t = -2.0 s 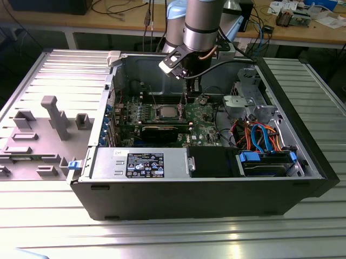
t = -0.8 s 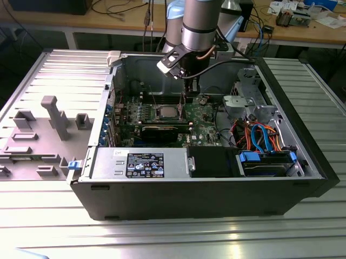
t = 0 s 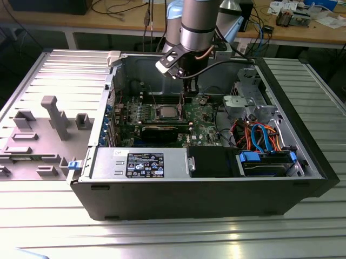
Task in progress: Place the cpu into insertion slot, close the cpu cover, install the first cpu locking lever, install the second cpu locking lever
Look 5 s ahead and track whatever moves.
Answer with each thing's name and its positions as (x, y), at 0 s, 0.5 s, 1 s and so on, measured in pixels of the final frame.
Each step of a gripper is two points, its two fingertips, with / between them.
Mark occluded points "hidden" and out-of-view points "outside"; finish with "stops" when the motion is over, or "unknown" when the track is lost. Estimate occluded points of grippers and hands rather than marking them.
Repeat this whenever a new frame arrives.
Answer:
metal CPU socket cover: (181, 104) (172, 109) (169, 111) stops
gripper: (186, 105)/(186, 105) (186, 105)/(186, 105) (185, 105)/(185, 105) (185, 105)/(185, 105) (185, 105)/(185, 105) (183, 105)/(183, 105) (182, 105)/(182, 105) (182, 105)/(182, 105) (182, 105)/(182, 105) (177, 105)/(177, 105) (172, 106)/(172, 106)

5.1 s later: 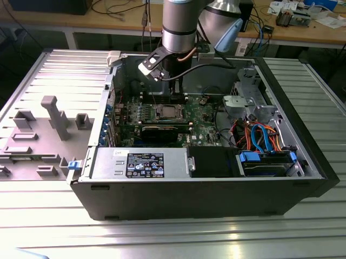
gripper: (172, 107)/(172, 106) (166, 109)/(166, 109) (161, 111)/(161, 111) (160, 114)/(160, 114) (159, 114)/(159, 114) (162, 113)/(162, 113) (168, 113)/(168, 113) (170, 113)/(170, 113) stops

